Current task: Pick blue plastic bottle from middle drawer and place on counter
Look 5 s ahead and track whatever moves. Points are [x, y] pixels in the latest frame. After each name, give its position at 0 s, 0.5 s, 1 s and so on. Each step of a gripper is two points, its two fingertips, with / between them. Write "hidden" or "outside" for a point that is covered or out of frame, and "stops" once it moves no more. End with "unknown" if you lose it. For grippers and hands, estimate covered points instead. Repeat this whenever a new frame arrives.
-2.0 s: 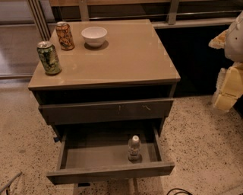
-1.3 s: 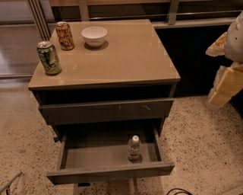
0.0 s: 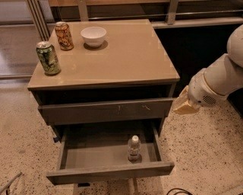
robot gripper with yellow fingers: [173, 104]/[173, 110] [172, 110]/[171, 116] [166, 123]/[165, 128] [159, 126]/[159, 131] [158, 129]/[157, 133] [154, 133]/[154, 137] [148, 136]/[148, 140] [146, 132]/[143, 152] [144, 133]/[139, 154] [138, 133]/[133, 155] [134, 136]/[130, 153]

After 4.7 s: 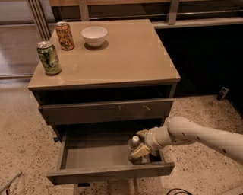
clear plastic tea bottle: [134, 148] [134, 148] [135, 149] [135, 149] [137, 143] [139, 133] [141, 124] [142, 106] [145, 67] [145, 54] [140, 51]
robot gripper with yellow fingers: [136, 133]/[131, 155] [133, 137]/[130, 152] [132, 139]/[129, 150] [133, 139]/[130, 150] [134, 132]/[131, 144] [136, 122]/[133, 134] [137, 112]/[135, 125] [139, 91]/[137, 104] [143, 51]/[141, 63] [144, 38]/[142, 48] [138, 36]/[136, 45]

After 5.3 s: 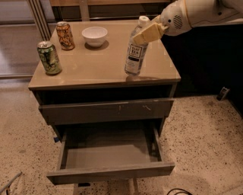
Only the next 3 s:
robot gripper with yellow fingers: [135, 31]/[133, 40] [133, 31]/[131, 39] [132, 34]/[130, 42] [131, 35]/[129, 42] [131, 34]/[129, 42] [132, 31]/[130, 42] [134, 26]/[131, 46]

